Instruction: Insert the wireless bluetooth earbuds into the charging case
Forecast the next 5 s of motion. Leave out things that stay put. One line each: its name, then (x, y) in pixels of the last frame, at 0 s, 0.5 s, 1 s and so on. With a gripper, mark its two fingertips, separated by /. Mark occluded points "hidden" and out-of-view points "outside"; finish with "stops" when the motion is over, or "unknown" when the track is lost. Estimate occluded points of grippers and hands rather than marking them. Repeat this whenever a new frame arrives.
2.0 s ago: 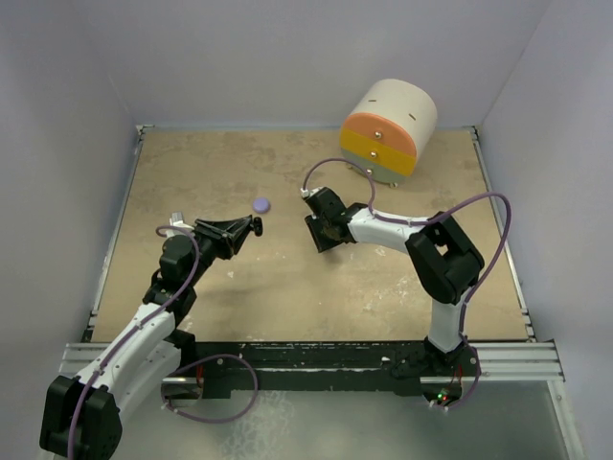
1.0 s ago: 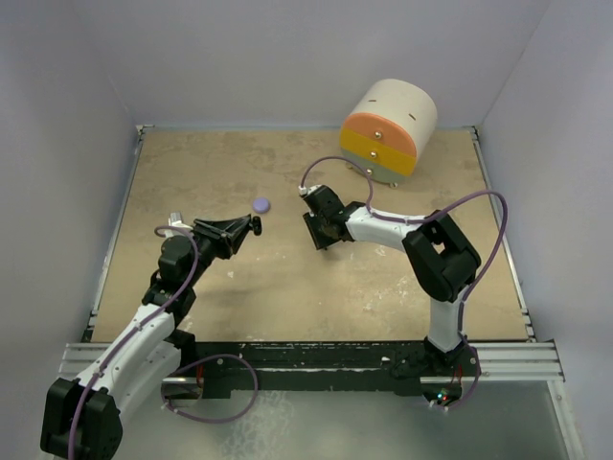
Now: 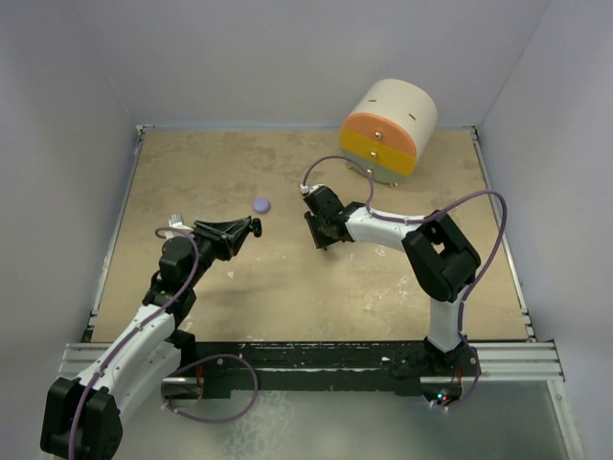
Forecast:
black round charging case: (257, 227) (257, 228) (259, 229) (267, 231) (282, 226) (299, 216) (314, 207) (316, 209) stops
robot's left gripper: (248, 224)/(248, 220) (249, 225)/(248, 220) (249, 225)/(248, 220) (259, 231)/(259, 226) (286, 214)/(286, 209) (300, 208)/(299, 203) (308, 204)/(307, 199) (311, 205)/(310, 201) (312, 205)/(311, 200) (312, 205)/(311, 200) (317, 203)/(316, 198)
robot's right gripper: (319, 242)/(327, 239) (321, 241)/(325, 240) (322, 241)/(326, 239) (316, 214)/(320, 213) (313, 180)/(317, 178) (312, 185)/(316, 183) (314, 191)/(318, 188) (313, 190)/(317, 188) (313, 198)/(317, 195) stops

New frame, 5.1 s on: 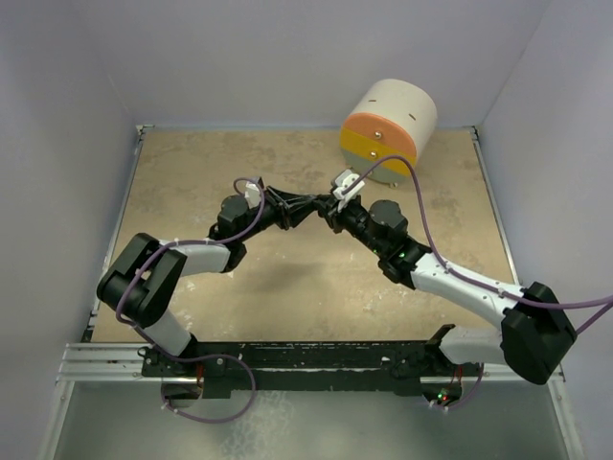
black round charging case: (321, 206) (322, 212) (320, 213) (318, 211) (319, 208) (320, 205) (314, 200) (309, 193) (306, 190) (305, 197) (309, 201)
robot's left gripper: (317, 203)/(316, 198) (319, 209)/(319, 204) (317, 209)/(316, 204) (314, 207)/(314, 202) (315, 204)/(314, 199) (314, 203)/(314, 198) (304, 194)/(304, 189) (294, 183)/(293, 178) (299, 186)/(298, 181) (298, 198)/(297, 194) (301, 203)/(301, 198)
robot's right gripper: (314, 201)/(318, 198) (315, 202)/(319, 199) (316, 203)/(319, 200) (316, 204)/(319, 200) (316, 204)/(319, 201) (306, 214)/(329, 194) (330, 203)/(365, 198) (316, 215)/(348, 206) (299, 210)/(330, 199) (299, 206)/(330, 196) (326, 200)/(360, 198)

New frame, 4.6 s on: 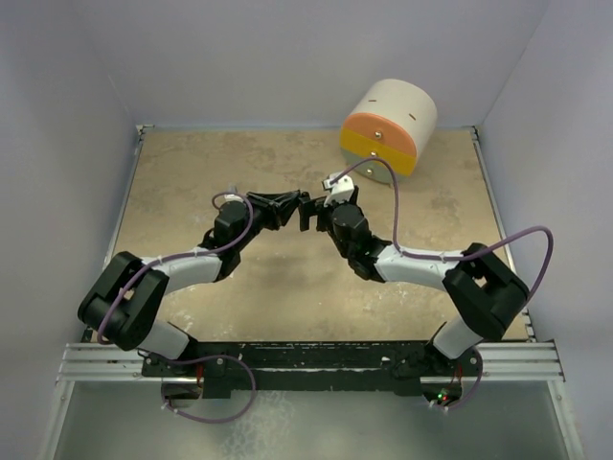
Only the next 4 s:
black round charging case: (305, 199) (310, 201) (328, 197) stops
robot's left gripper: (298, 198)/(297, 193) (304, 204)/(303, 199) (323, 198)/(324, 194) (322, 197)/(325, 193) (308, 200)/(321, 190) (262, 164)/(279, 152) (194, 188)/(215, 174) (184, 205)/(206, 191) (184, 205)/(206, 191)
robot's right gripper: (301, 204)/(333, 196) (336, 199)/(370, 200) (343, 201)/(377, 204) (345, 206)/(378, 208) (344, 206)/(377, 208) (357, 203)/(390, 209) (376, 200)/(409, 210) stops

